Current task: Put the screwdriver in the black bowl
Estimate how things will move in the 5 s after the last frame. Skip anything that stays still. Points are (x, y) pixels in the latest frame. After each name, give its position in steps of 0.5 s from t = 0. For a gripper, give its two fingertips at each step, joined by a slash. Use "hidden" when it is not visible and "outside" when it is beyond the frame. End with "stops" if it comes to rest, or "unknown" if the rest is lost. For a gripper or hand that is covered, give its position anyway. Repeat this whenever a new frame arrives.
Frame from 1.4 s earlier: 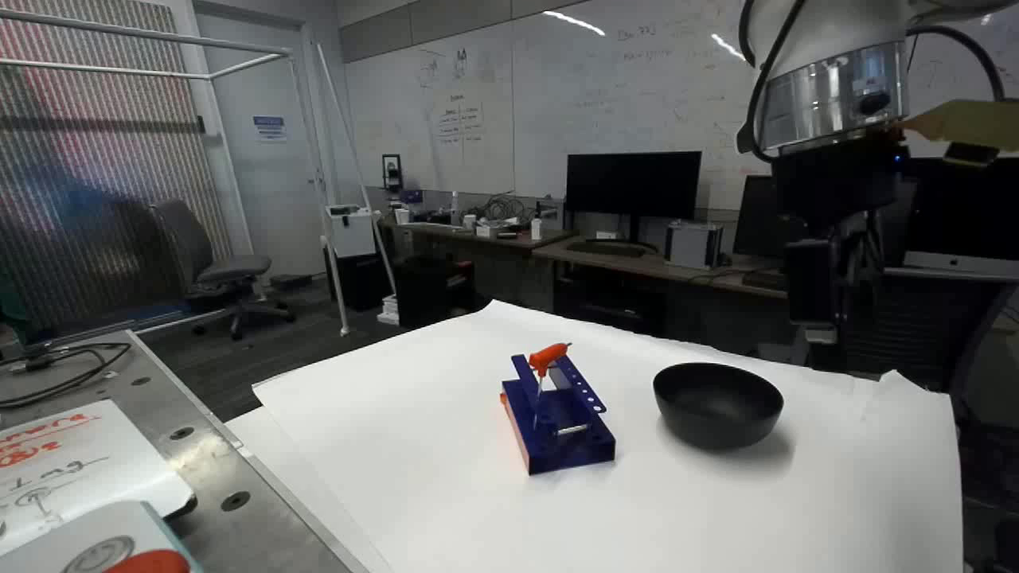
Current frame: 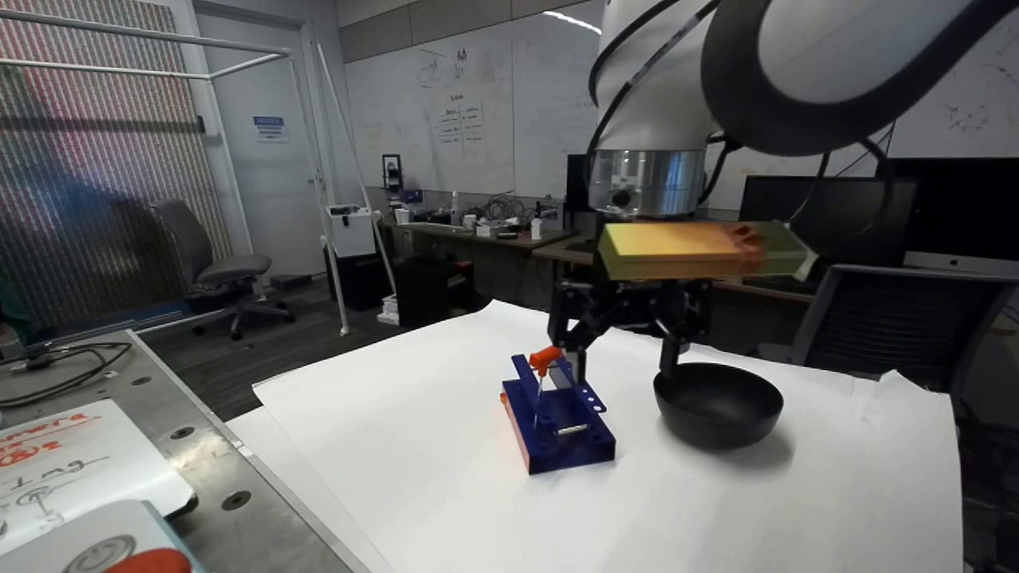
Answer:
orange-handled screwdriver: (545, 371) (545, 371) (545, 371) (544, 371) (538, 373) (535, 360) (570, 333) (658, 294) (678, 320) (682, 362) (686, 404)
gripper: (664, 373)/(583, 381) (591, 374)/(514, 363) (570, 352)/(508, 335) (563, 371)/(507, 354) (545, 374)/(520, 366) (538, 372)/(525, 368) (547, 303)/(532, 300) (661, 264)/(643, 266) (710, 338)/(694, 340) (707, 387)/(690, 387) (708, 397)/(656, 393)

